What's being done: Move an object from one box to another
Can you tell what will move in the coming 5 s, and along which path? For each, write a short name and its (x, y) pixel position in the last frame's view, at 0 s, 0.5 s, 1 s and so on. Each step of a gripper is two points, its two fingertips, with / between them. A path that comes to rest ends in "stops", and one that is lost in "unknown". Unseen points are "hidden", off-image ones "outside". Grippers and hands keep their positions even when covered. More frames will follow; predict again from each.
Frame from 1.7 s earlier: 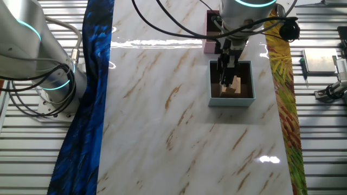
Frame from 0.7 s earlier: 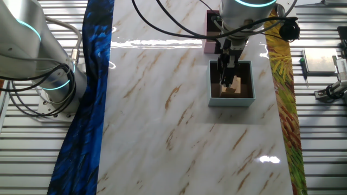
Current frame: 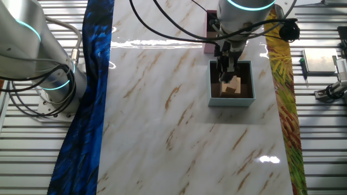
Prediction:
gripper: (219, 58)/(223, 81) (221, 68)/(221, 73) (221, 70)/(221, 71) (221, 70)/(221, 71) (221, 70)/(221, 71) (221, 70)/(221, 71) (221, 70)/(221, 70) (221, 70)/(221, 70) (221, 70)/(221, 70) (222, 70)/(222, 70) (232, 72)/(232, 72)

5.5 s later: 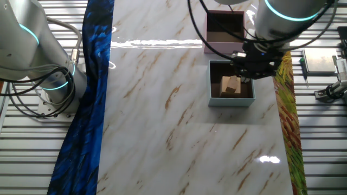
gripper: (245, 80)/(245, 80) (243, 79)/(243, 79) (242, 79)/(243, 80) (237, 79)/(246, 81) (228, 80)/(251, 86) (227, 79)/(250, 87) (226, 80)/(249, 88) (224, 82)/(246, 91) (223, 84)/(244, 93) (224, 85)/(242, 93) (226, 86)/(239, 92)

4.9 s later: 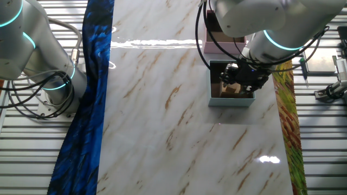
medium wooden cube: (232, 87) (233, 87) (234, 85) (234, 86) (233, 86) (233, 86) (237, 70) (240, 52) (238, 48) (238, 47) (235, 44)
gripper: (226, 86)/(239, 92) (229, 87)/(237, 91) (229, 85)/(237, 89) (229, 84)/(237, 88) (228, 86)/(236, 90) (228, 86)/(236, 90) (234, 63)/(241, 68) (234, 47)/(241, 52) (233, 49)/(241, 54) (233, 50)/(241, 54) (232, 46)/(239, 49)

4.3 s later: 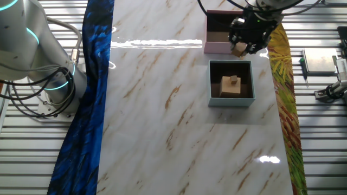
medium wooden cube: (239, 49) (236, 45) (234, 41) (231, 38) (229, 34) (227, 31) stops
gripper: (233, 50)/(241, 54) (233, 49)/(240, 53) (230, 41)/(237, 45) (226, 39)/(233, 43) (223, 36)/(230, 40) (222, 32)/(228, 36) (221, 29)/(227, 33) (220, 29)/(227, 33) (220, 29)/(228, 32) (220, 30)/(228, 32) (220, 33)/(227, 34)

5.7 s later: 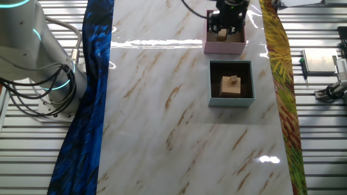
medium wooden cube: (222, 35) (217, 36) (217, 37) (217, 37) (213, 45) stops
gripper: (217, 38)/(224, 39) (213, 40)/(220, 41) (213, 42)/(220, 42) (213, 41)/(220, 42) (211, 41)/(221, 42) (211, 35)/(222, 36) (212, 27)/(220, 28) (215, 26)/(215, 26) (217, 29)/(217, 29) (228, 46)/(228, 46) (234, 57)/(234, 57)

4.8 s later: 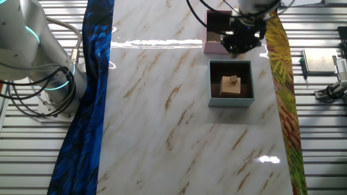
small wooden cube: (234, 80) (234, 80) (234, 80) (234, 80) (234, 80) (234, 80) (234, 80) (235, 69) (235, 61) (236, 56) (233, 42)
gripper: (234, 56)/(234, 56) (234, 57)/(234, 57) (232, 58)/(233, 58) (231, 70)/(239, 71) (229, 78)/(241, 78) (229, 79)/(240, 79) (232, 79)/(237, 79) (233, 70)/(238, 70) (233, 57)/(238, 57) (233, 57)/(238, 57) (230, 41)/(235, 42)

